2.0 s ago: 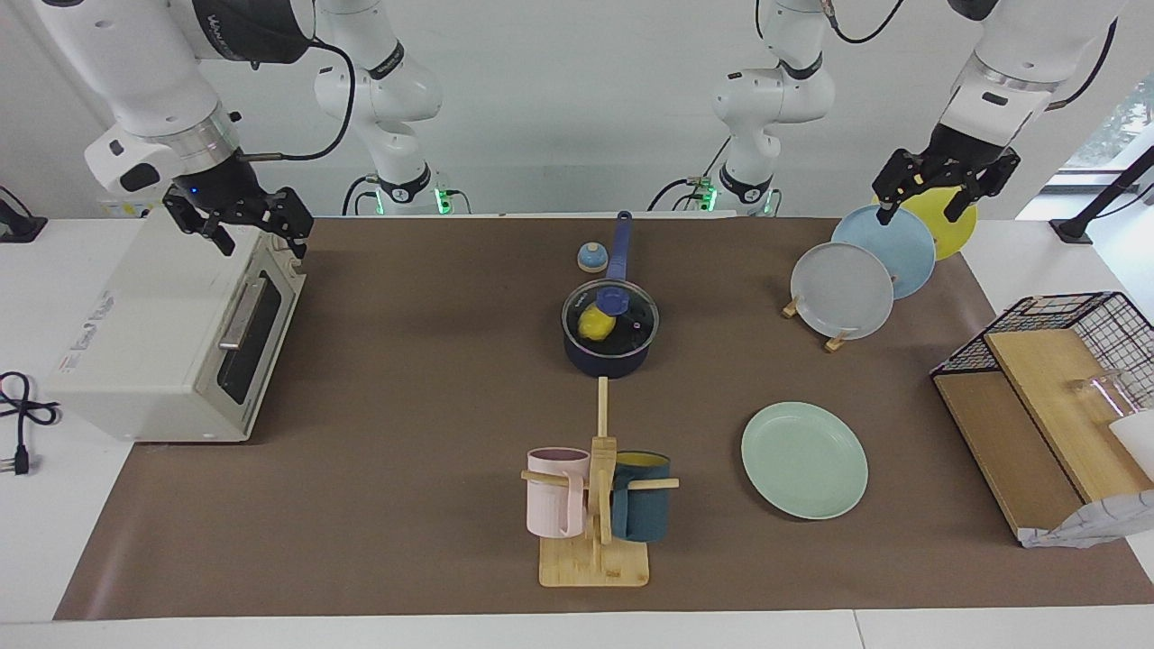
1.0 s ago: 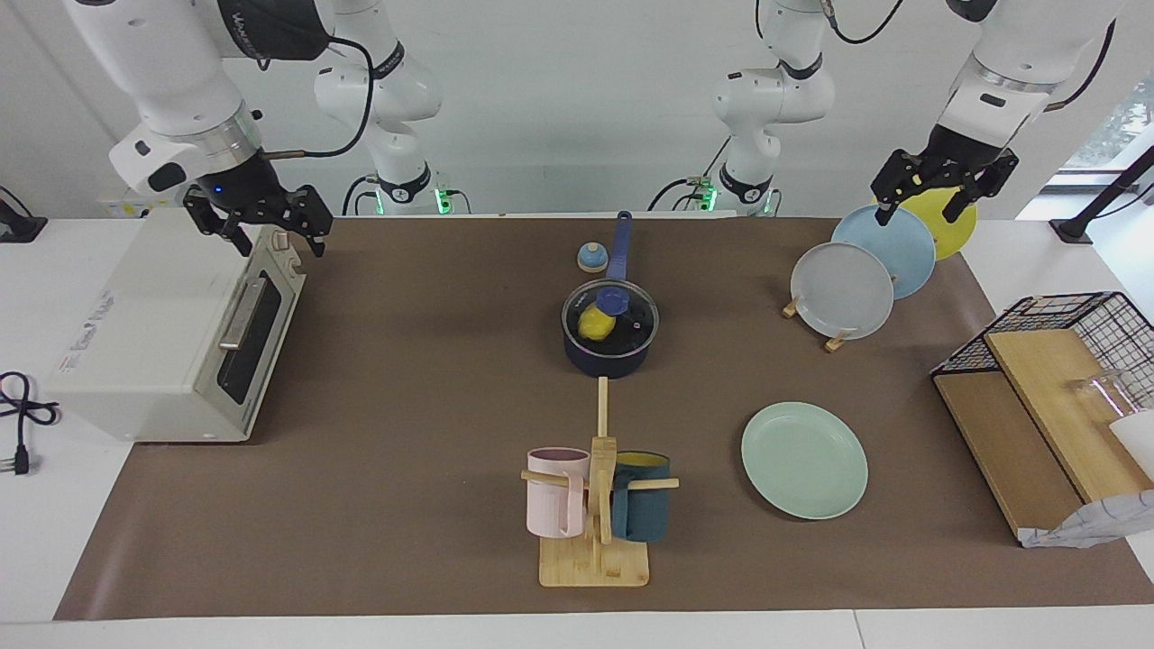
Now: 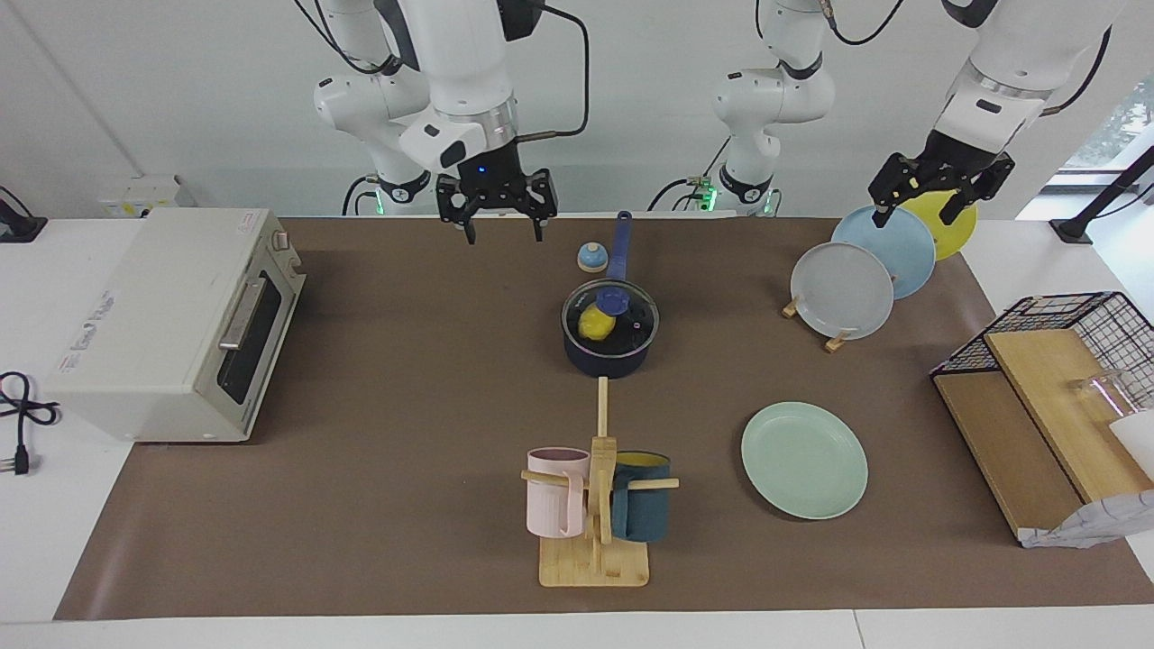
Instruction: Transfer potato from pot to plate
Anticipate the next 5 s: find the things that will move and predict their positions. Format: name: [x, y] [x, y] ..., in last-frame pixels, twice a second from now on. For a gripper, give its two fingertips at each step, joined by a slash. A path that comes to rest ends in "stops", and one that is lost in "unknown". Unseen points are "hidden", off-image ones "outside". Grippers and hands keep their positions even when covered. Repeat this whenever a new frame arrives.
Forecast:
robot's right gripper: [471, 240]/[533, 238] [546, 272]/[602, 271] [566, 280]/[622, 281] [584, 305]/[636, 309] [592, 305]/[643, 310] [593, 306]/[644, 311] [589, 306]/[639, 312] [588, 306]/[635, 312] stops

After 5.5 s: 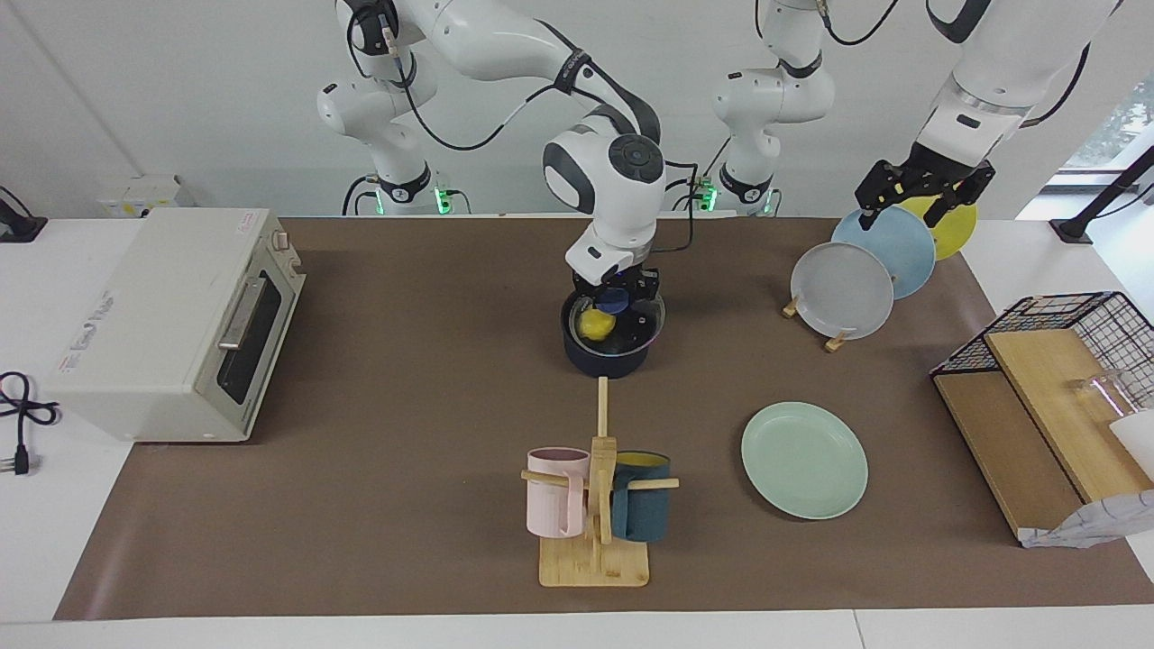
glass lid with blue knob: [617, 315] [614, 315] [601, 309] [586, 306] [450, 367] [413, 392] [411, 404] [403, 406] stops
robot's left gripper: [868, 225]/[928, 222] [868, 225]/[928, 222] [868, 226]/[928, 222] [866, 226]/[926, 223] [841, 225]/[901, 224] [806, 224]/[867, 224] [786, 223]/[847, 223] [767, 223]/[828, 223] [693, 248]/[751, 247] [643, 284]/[698, 280] [614, 309]/[666, 305]
robot's right gripper: [596, 306]/[625, 307] [594, 305]/[622, 306] [579, 295]/[608, 296] [517, 306]/[548, 308] [414, 358]/[449, 357] [400, 385]/[434, 383] [383, 394]/[415, 390] [383, 396]/[413, 392] [361, 397]/[413, 391] [359, 397]/[413, 390] [339, 376]/[398, 371]

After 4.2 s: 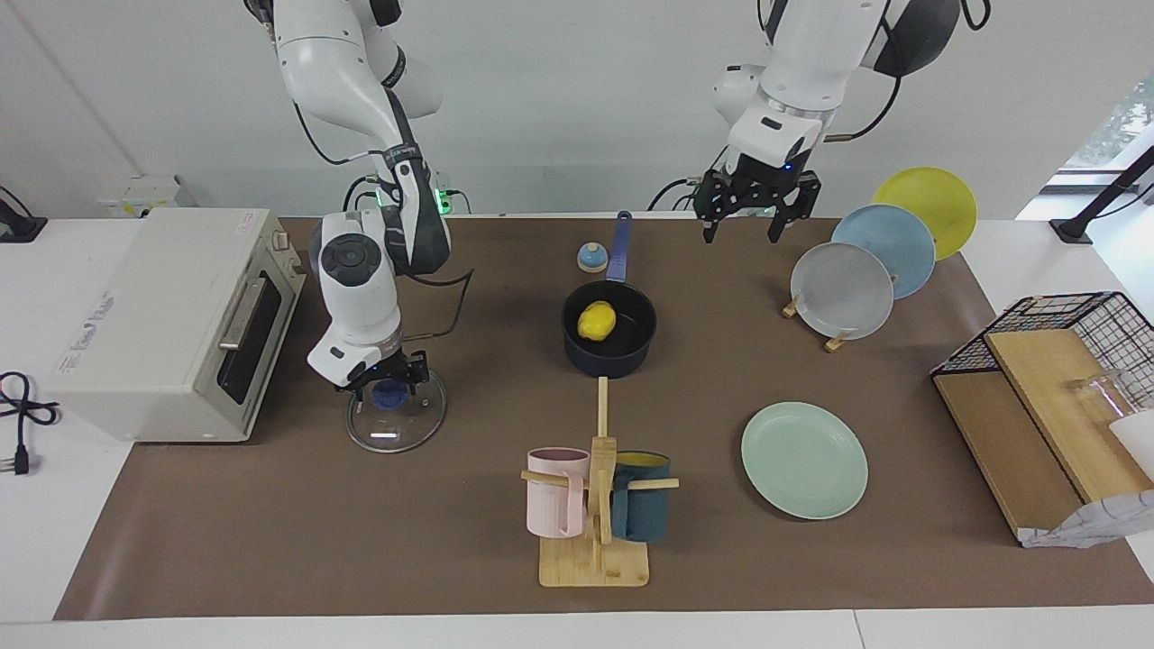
yellow potato: [597, 321] [597, 321] [597, 321] [597, 321] [597, 321] [597, 321] [597, 321] [599, 323] [599, 323] [602, 322] [642, 328]
robot's left gripper: [673, 260]/[730, 258] [631, 295]/[684, 290] [606, 309]/[657, 306] [590, 308]/[639, 308] [579, 321]/[626, 324] [577, 327]/[623, 331] [577, 327]/[619, 331] [582, 329]/[610, 332] [582, 329]/[610, 332] [583, 326]/[613, 328] [606, 325]/[637, 327]
robot's right gripper: [361, 397]/[414, 391] [354, 393]/[409, 387] [340, 366]/[400, 360] [329, 336]/[390, 330] stops

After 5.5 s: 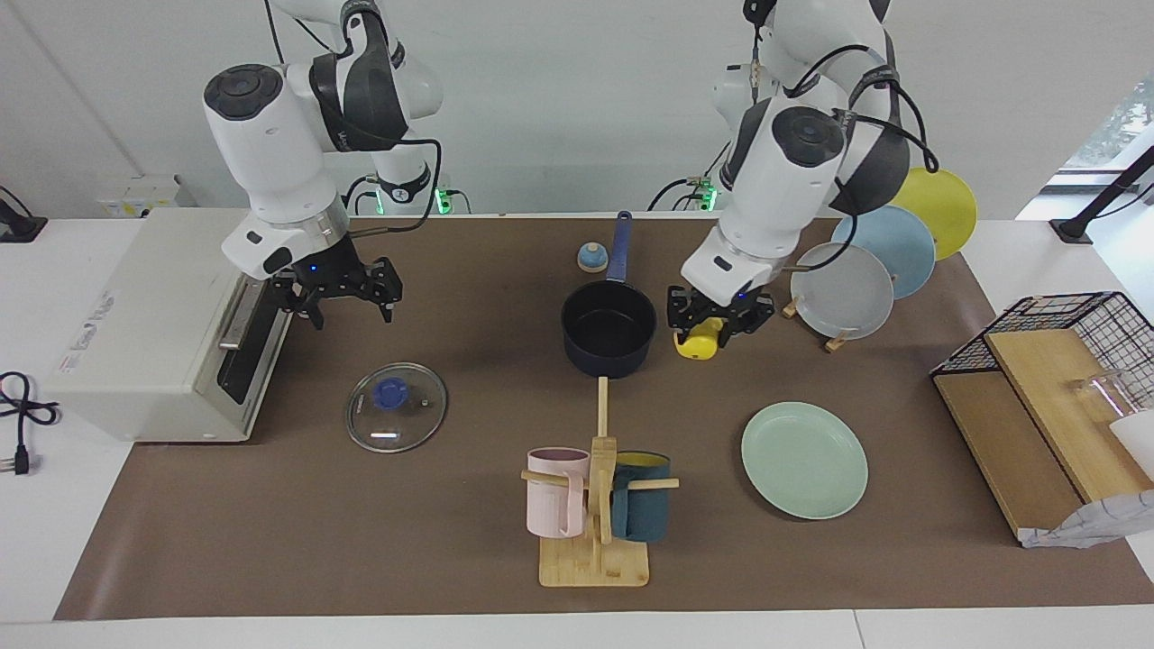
yellow potato: [701, 339] [765, 381] [813, 455] [815, 459] [808, 456] stops
robot's left gripper: [681, 339]/[716, 342] [763, 401]/[799, 403] [798, 459]/[832, 458] [805, 466]/[838, 464] [798, 464]/[831, 460] [797, 456]/[850, 450] [813, 427]/[871, 421] [826, 378]/[888, 374] [852, 313]/[920, 310] [852, 303]/[920, 301] [869, 223]/[938, 221]
robot's right gripper: [323, 325]/[386, 319] [306, 305]/[371, 300] [295, 305]/[360, 301] [295, 305]/[360, 300] [295, 305]/[359, 300] [293, 305]/[358, 301] [273, 279]/[339, 277] [214, 246]/[278, 243] [247, 243]/[315, 242] [246, 250]/[314, 248] [239, 250]/[307, 248]

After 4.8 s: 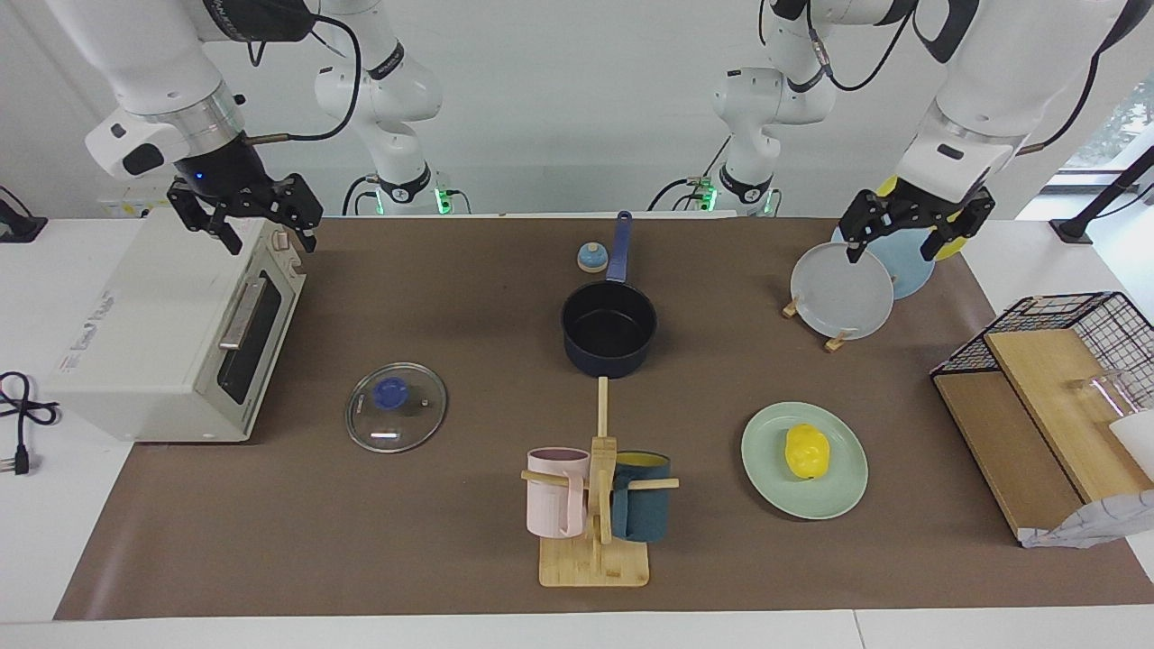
robot's left gripper: [857, 257]/[926, 254] [878, 195]/[947, 193] [873, 200]/[941, 198] [872, 200]/[940, 199] [877, 204]/[946, 203] [866, 213]/[931, 214] stops

